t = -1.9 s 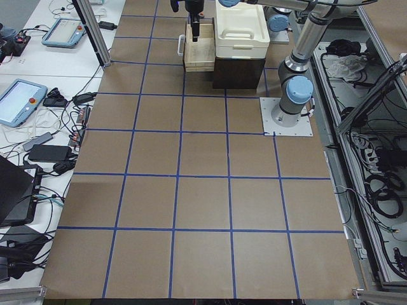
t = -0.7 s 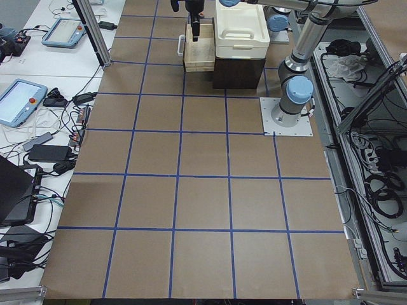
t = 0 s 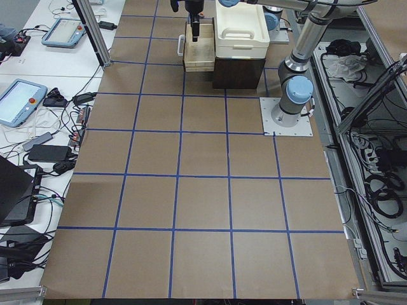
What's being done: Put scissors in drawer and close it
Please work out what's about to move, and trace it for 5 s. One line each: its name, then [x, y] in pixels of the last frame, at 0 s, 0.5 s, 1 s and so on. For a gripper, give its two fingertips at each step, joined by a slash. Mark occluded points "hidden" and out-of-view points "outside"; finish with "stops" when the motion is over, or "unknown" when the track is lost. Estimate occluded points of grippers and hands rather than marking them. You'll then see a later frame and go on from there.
robot's right gripper: outside outside outside outside [203, 2]/[191, 2] [206, 7]/[195, 8] [208, 8]/[197, 10] [206, 10]/[200, 11] [204, 8]/[201, 8] outside outside

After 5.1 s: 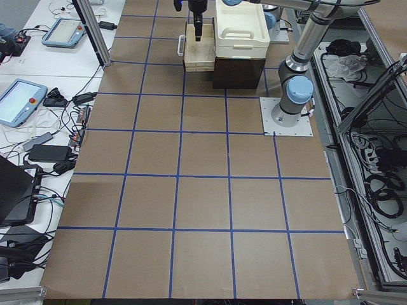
orange-handled scissors: hidden hidden hidden [192, 25] [197, 37] [200, 44] [199, 45] [199, 48] stops
robot's left gripper: [198, 41]/[197, 28] [198, 42]/[197, 28] [199, 42]/[198, 29] [199, 42]/[198, 29] [199, 42]/[198, 29] [199, 42]/[198, 29] [199, 43]/[198, 29] [197, 44]/[195, 30] [185, 43]/[183, 30] [175, 45]/[172, 32] [171, 51]/[168, 40]
robot's right gripper: outside outside [190, 10]/[186, 9] [198, 28]/[194, 28] [201, 38]/[197, 38] [202, 42]/[197, 42] [203, 42]/[196, 42] [203, 32]/[188, 30] [193, 13]/[181, 6] outside outside

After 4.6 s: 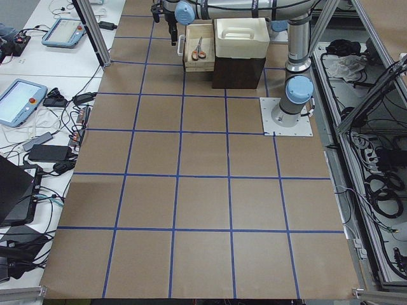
wooden drawer with white handle: [198, 47] [198, 47] [201, 47] [209, 47] [216, 47] [224, 47] stops
robot's left gripper: [174, 45]/[171, 34] [170, 52]/[168, 42] [171, 57]/[170, 47] [182, 56]/[181, 46] [197, 57]/[196, 47] [209, 57]/[209, 47] [201, 55]/[202, 44] [188, 45]/[189, 34] [191, 31]/[191, 19] [191, 34]/[191, 20] [193, 37]/[193, 24]

